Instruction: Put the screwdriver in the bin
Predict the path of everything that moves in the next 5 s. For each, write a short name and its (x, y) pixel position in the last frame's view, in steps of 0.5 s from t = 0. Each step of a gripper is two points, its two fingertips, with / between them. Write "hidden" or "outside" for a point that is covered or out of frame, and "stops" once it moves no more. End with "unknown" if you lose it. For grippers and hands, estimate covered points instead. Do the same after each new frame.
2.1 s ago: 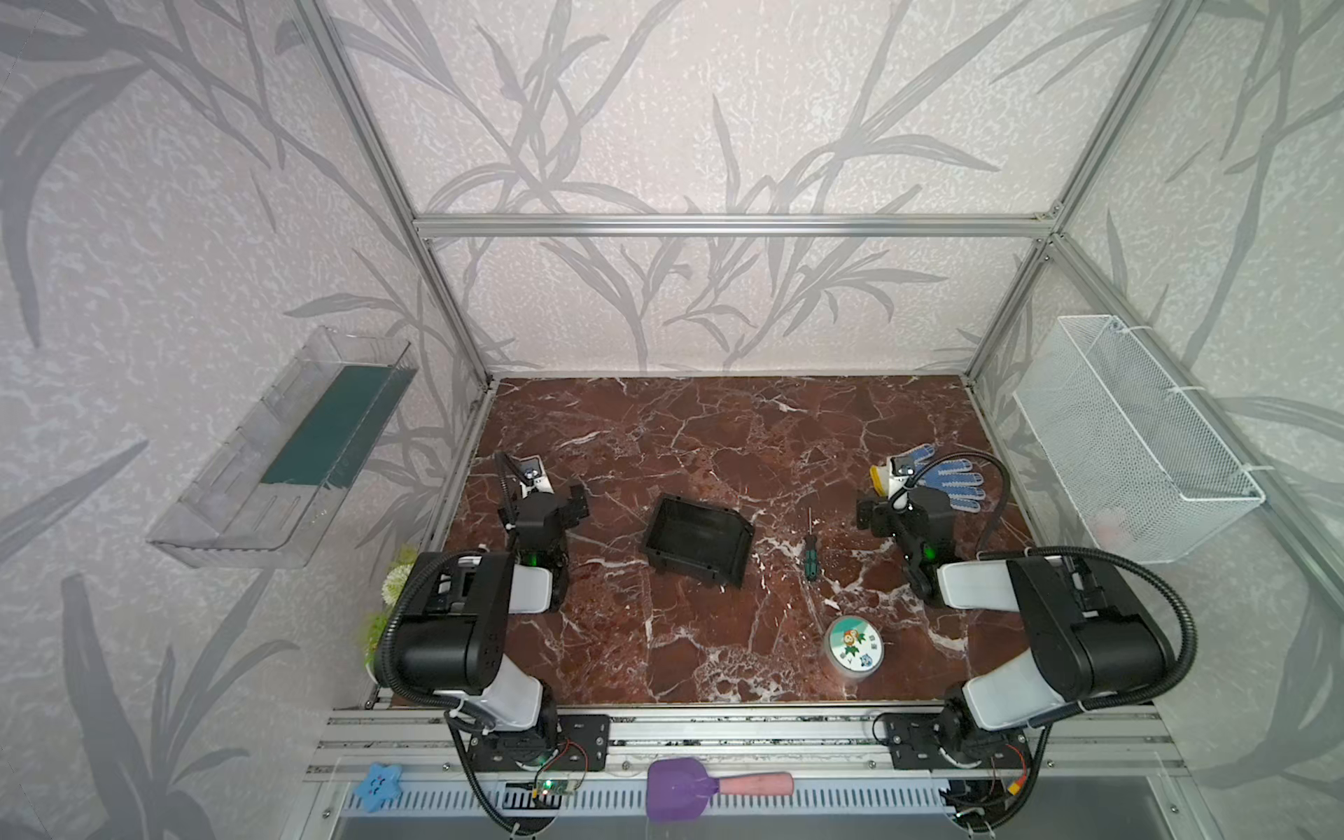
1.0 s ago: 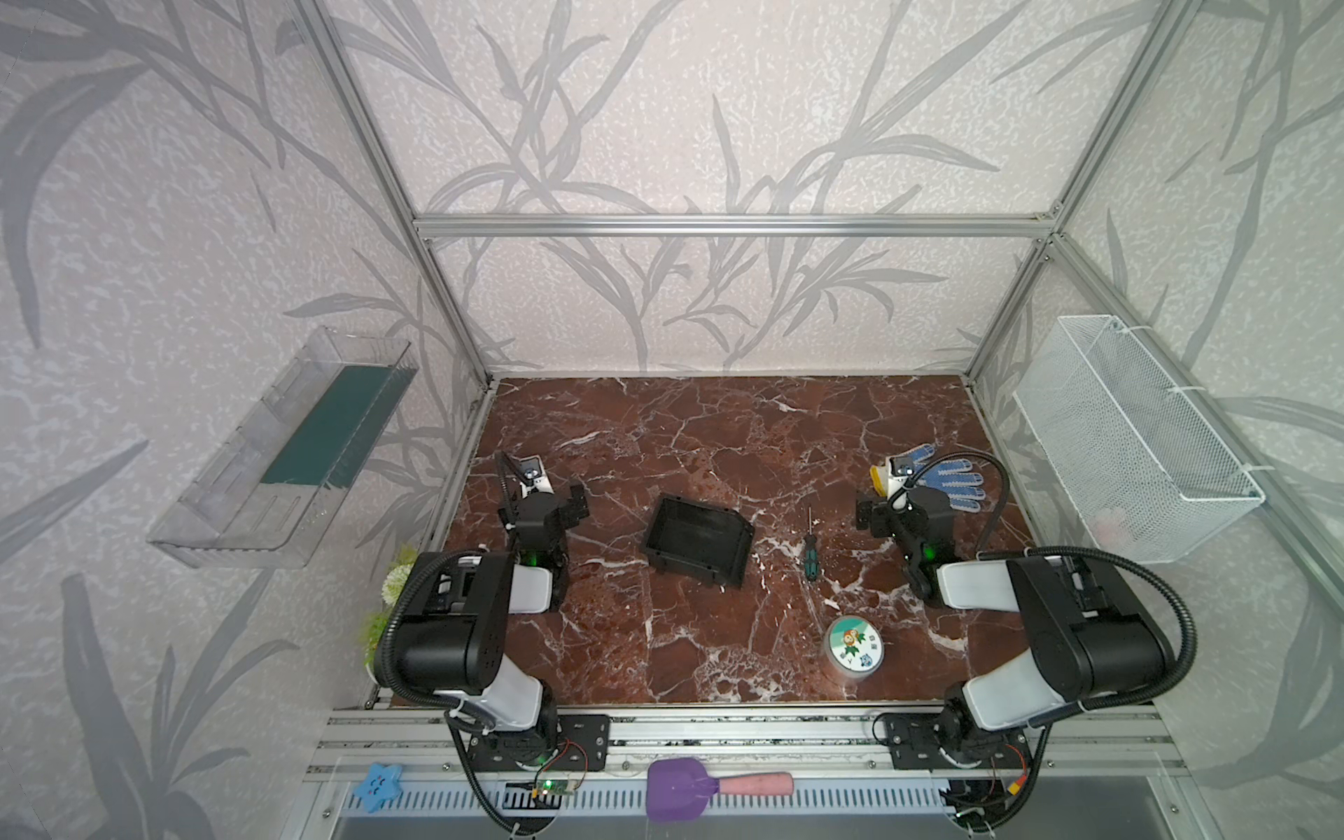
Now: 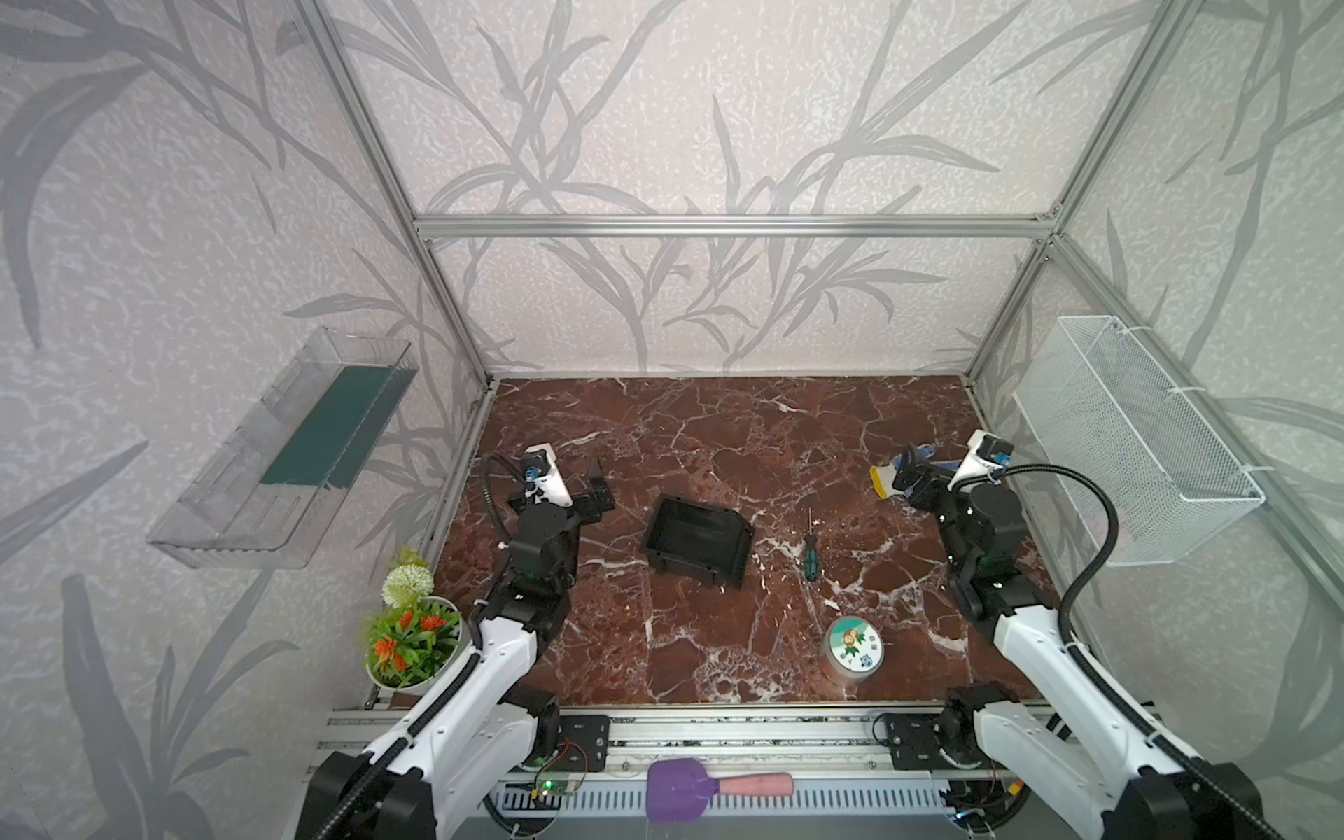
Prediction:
black plastic bin: (699, 540) (699, 540) (699, 540) (713, 508) (728, 467) stops
green-handled screwdriver: (811, 552) (811, 552) (811, 552) (811, 552) (811, 552) (811, 552) (811, 552) (810, 552) (809, 551) (808, 540) (795, 511)
left gripper: (533, 481)/(603, 477) (609, 496)/(651, 493) (624, 514)/(645, 508) (641, 506)/(656, 529) (654, 491)/(665, 520) (676, 494)/(683, 525) (703, 507)/(707, 540) (725, 517)/(729, 552) (724, 517)/(728, 551) (722, 516)/(726, 551) (713, 505)/(719, 538)
right gripper: (899, 466)/(945, 462) (762, 525)/(773, 504) (729, 544)/(741, 521) (740, 517)/(747, 504) (748, 480)/(755, 470) (767, 489)/(773, 469) (788, 530)/(799, 508) (802, 566)/(818, 554) (803, 562)/(813, 558) (803, 553)/(813, 549) (791, 524)/(802, 519)

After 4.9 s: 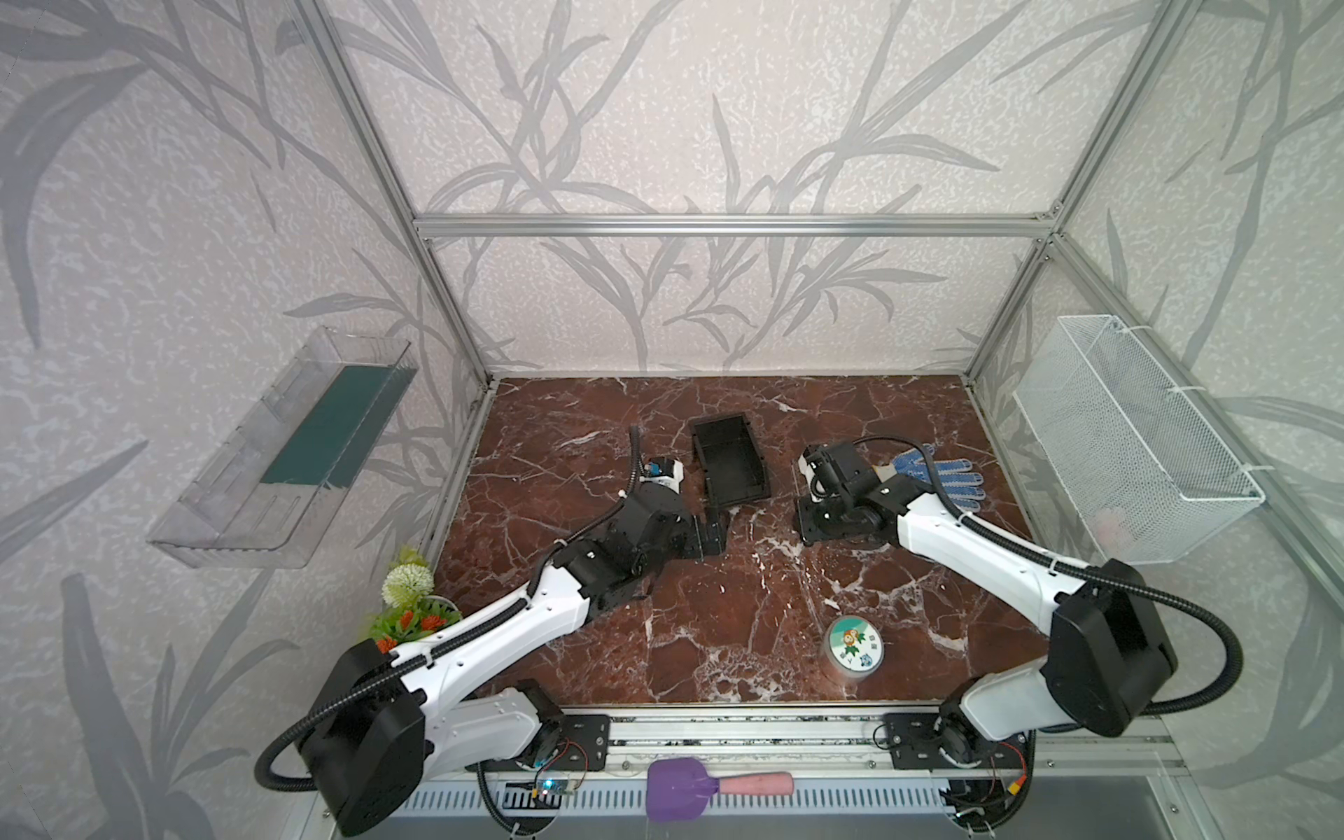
green-handled screwdriver: (800, 517) (768, 491) (732, 474) stops
left gripper: (720, 512)/(725, 546) (693, 482)/(704, 514) (680, 469)/(694, 498) (676, 473)/(689, 502) (676, 475)/(689, 502) (676, 477)/(689, 504) (673, 475)/(685, 504) (630, 444)/(648, 465) (560, 469)/(595, 469) (485, 533)/(549, 514) (490, 530)/(562, 506)
right gripper: (796, 529)/(806, 525) (763, 504)/(774, 500) (725, 486)/(736, 482) (720, 481)/(731, 479) (718, 482)/(729, 481) (714, 473)/(735, 478) (719, 448)/(737, 431) (774, 450)/(782, 424) (850, 481)/(864, 457) (871, 506)/(933, 498) (865, 508)/(936, 502)

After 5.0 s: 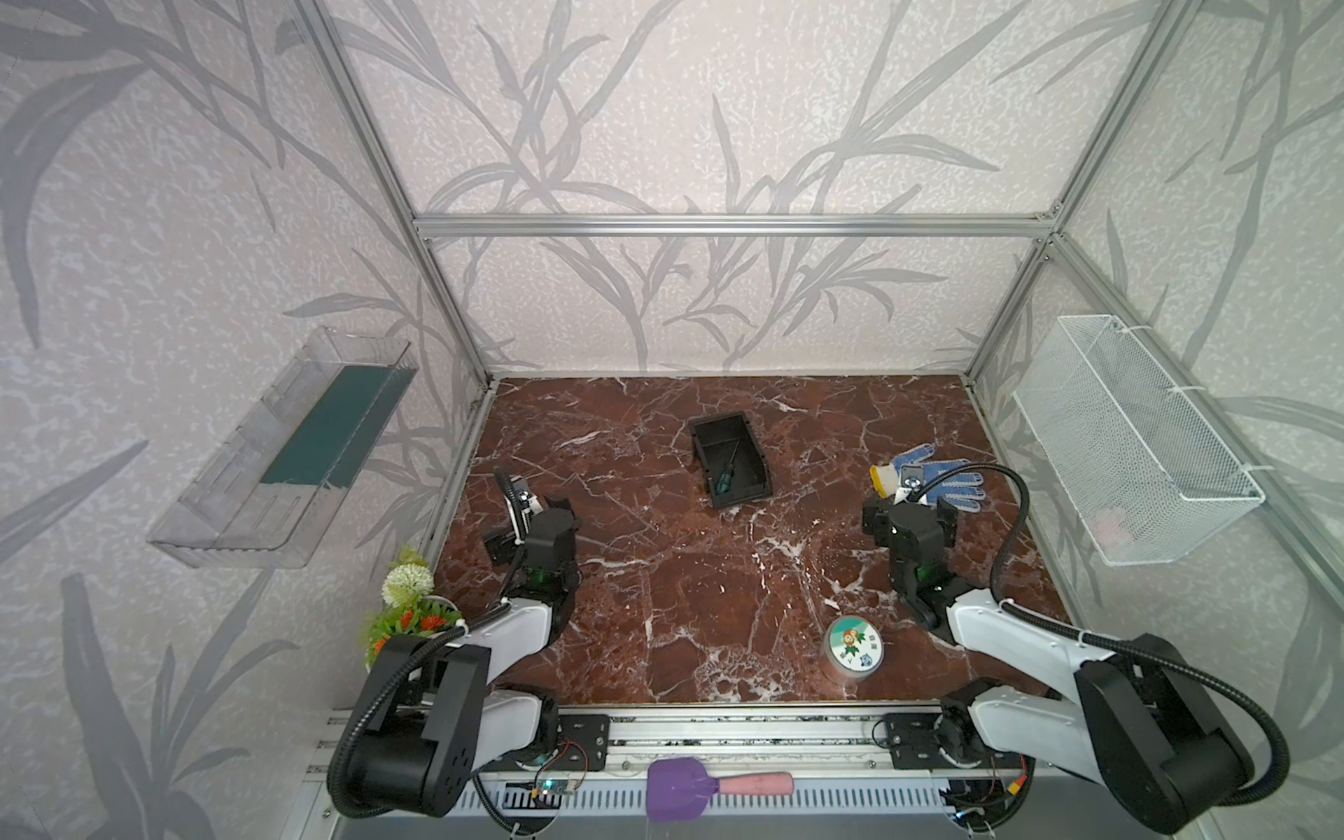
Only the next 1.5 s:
left gripper: (489, 531)/(561, 506) (502, 517)/(575, 502) (508, 504)/(582, 494) (508, 498)/(582, 489)

